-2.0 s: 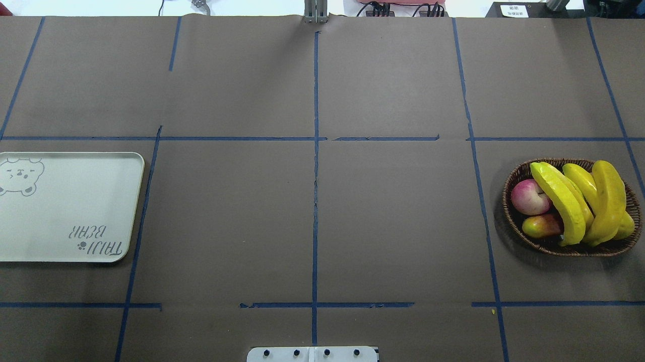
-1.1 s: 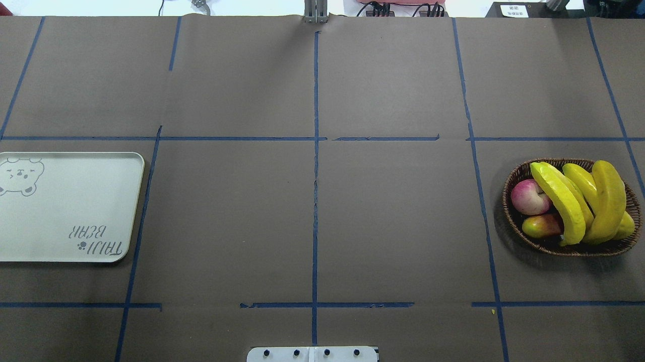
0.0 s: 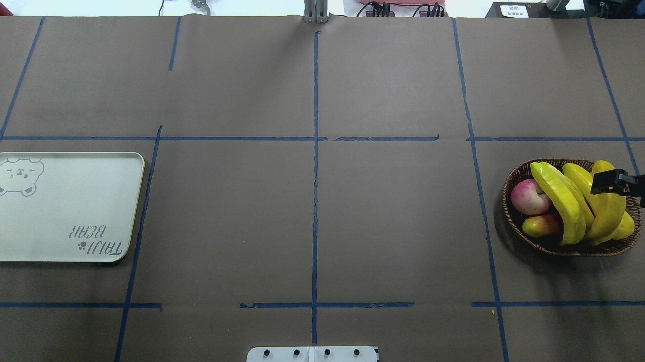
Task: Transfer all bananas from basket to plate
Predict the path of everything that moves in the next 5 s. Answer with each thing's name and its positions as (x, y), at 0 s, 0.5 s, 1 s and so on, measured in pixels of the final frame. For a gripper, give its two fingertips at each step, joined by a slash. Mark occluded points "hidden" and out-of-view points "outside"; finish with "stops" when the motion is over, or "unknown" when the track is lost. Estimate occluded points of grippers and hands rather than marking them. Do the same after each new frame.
large yellow banana: (608, 202) (608, 202) (608, 202) (606, 202) (602, 182) (598, 159) (594, 137) (484, 138) (362, 156) (306, 160) (290, 157)
robot's left gripper: outside outside outside outside outside outside outside (7, 112)/(43, 113) (140, 132)/(173, 125) (194, 116)/(227, 97) (236, 121)/(266, 93)
robot's right gripper: (595, 189)/(641, 202) (590, 195)/(631, 205) (591, 199)/(618, 206) (597, 202)/(615, 205) (634, 182)/outside (612, 148)/(626, 142) (537, 133)/(551, 131) (456, 143)/(470, 143) (362, 158)/(376, 159) (301, 164)/(317, 166) (279, 160)/(295, 163)

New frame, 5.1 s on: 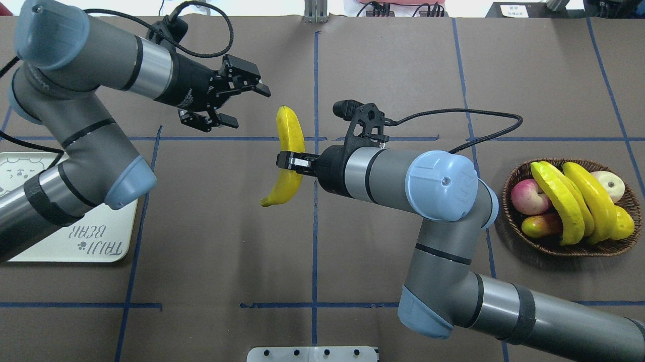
large yellow banana: (288, 157) (286, 159) (286, 161) (273, 161) (236, 163) (151, 164) (56, 179) (3, 192) stops
robot's left gripper: (241, 124)/(271, 95) (273, 145)/(300, 117) (287, 141)/(299, 129) (286, 139)/(297, 129) (247, 139)/(256, 129) (147, 141)/(156, 131) (53, 160)/(63, 152) (6, 176)/(18, 169) outside/(14, 174) outside/(24, 153) outside/(28, 145)
robot's right gripper: (278, 159)/(294, 163) (276, 161)/(292, 164) (275, 161)/(292, 164) (274, 155)/(303, 161) (318, 135)/(355, 145) (385, 128)/(422, 135) (431, 131)/(467, 134) (448, 125)/(485, 129) (460, 131)/(497, 134) (527, 167)/(565, 160) (562, 199)/(597, 189)

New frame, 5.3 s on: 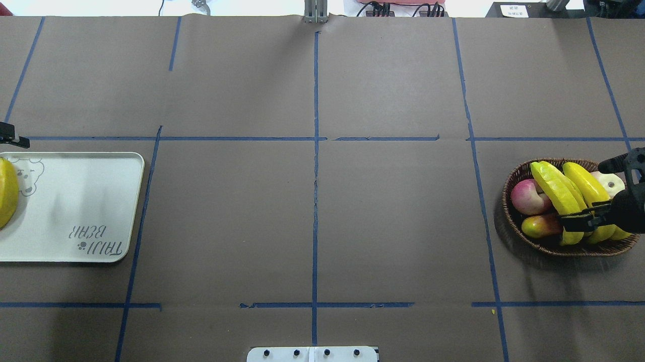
bright yellow ridged banana: (561, 201) (561, 201) (561, 201) (560, 199) (559, 196) (548, 173) (530, 166) (395, 134) (318, 121) (294, 122) (289, 122)
robot's left gripper: outside/(28, 145) outside/(28, 145) outside/(27, 146) outside/(27, 146) outside/(28, 146) (6, 152)/(33, 140) (45, 124)/(69, 113) (137, 118)/(160, 98) (227, 119)/(252, 95) (283, 131)/(310, 105) (294, 131)/(316, 110)
robot's right gripper: (559, 217)/(592, 205) (556, 231)/(584, 219) (557, 233)/(582, 222) (561, 230)/(574, 224) (562, 226)/(575, 220) (552, 206)/(565, 201) (488, 173)/(501, 169) (388, 158)/(401, 157) (311, 150)/(325, 150) (283, 150)/(298, 151) (280, 153)/(295, 153)

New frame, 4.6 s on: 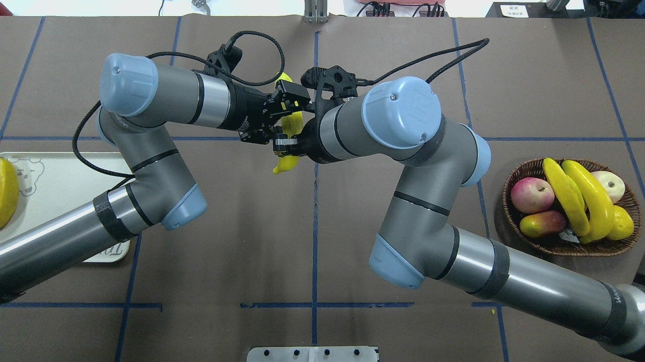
bright yellow ridged banana: (289, 123) (289, 122) (288, 128) (231, 137) (154, 148) (80, 161) (20, 184) (23, 187) (26, 190) stops
robot's left gripper: (288, 132)/(314, 107) (297, 128)/(314, 111) (299, 121)/(310, 110) (282, 122)/(291, 112) (194, 123)/(201, 114) (88, 156)/(97, 149) (37, 177)/(48, 172) (2, 170)/(27, 157) (2, 142)/(27, 125) (4, 136)/(29, 119) (5, 136)/(30, 119)
robot's right gripper: (281, 151)/(296, 152) (280, 153)/(295, 153) (278, 153)/(301, 153) (286, 144)/(330, 146) (358, 131)/(399, 136) (426, 138)/(466, 132) (475, 144)/(514, 132) (491, 150)/(529, 138) (531, 176)/(569, 162) (576, 203)/(607, 190) (591, 207)/(613, 199)

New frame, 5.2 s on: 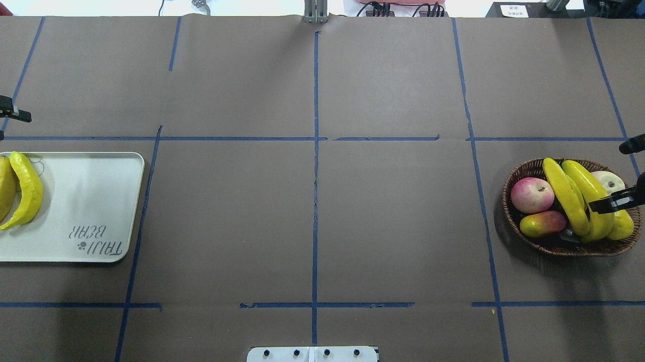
smooth yellow banana: (593, 198) (593, 198) (593, 198) (593, 198) (593, 198) (597, 196) (604, 193) (613, 174) (574, 142) (494, 131) (405, 126)
robot's left gripper: (5, 136)/(30, 119) (5, 136)/(30, 119) (5, 136)/(30, 120) (4, 137)/(29, 120) (3, 137)/(28, 121) (3, 138)/(28, 121) (3, 137)/(28, 121) (6, 135)/(31, 119) (12, 131)/(37, 115) (60, 117)/(83, 105) (138, 114)/(161, 98)
robot's right gripper: (591, 208)/(613, 200) (592, 209)/(613, 202) (591, 209)/(611, 202) (591, 210)/(611, 204) (589, 212)/(609, 205) (589, 213)/(605, 208) (595, 210)/(610, 204) (623, 187)/(638, 179) (592, 152)/(608, 144) (502, 142)/(518, 136) (407, 135)/(424, 133)

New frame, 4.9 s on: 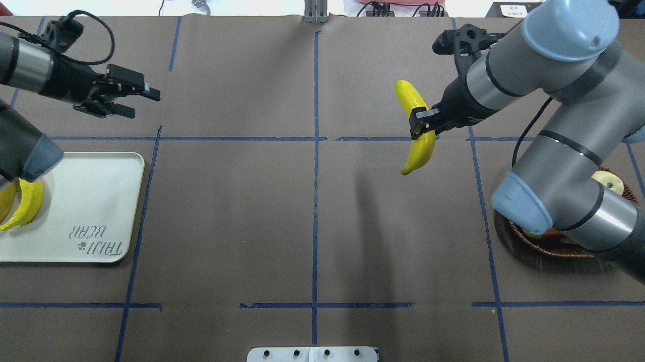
smooth yellow banana: (418, 127) (347, 126) (310, 129) (305, 131) (299, 133) (299, 134) (296, 136) (208, 135) (127, 150) (80, 171) (50, 189)
robot's left gripper: (122, 113)/(145, 98) (214, 123)/(238, 101) (259, 120)/(283, 94) (281, 121)/(307, 94) (291, 118)/(309, 98) (294, 114)/(304, 103) (287, 116)/(296, 104) (216, 119)/(225, 110) (141, 130)/(151, 122) (77, 155)/(89, 148) (42, 170)/(55, 164)
robot's right gripper: (421, 135)/(438, 133) (346, 136)/(362, 136) (306, 139)/(323, 140) (294, 141)/(311, 140) (292, 142)/(309, 141) (290, 142)/(309, 142) (290, 134)/(331, 136) (344, 119)/(383, 124) (405, 112)/(442, 114) (438, 113)/(474, 112) (442, 114)/(477, 113)

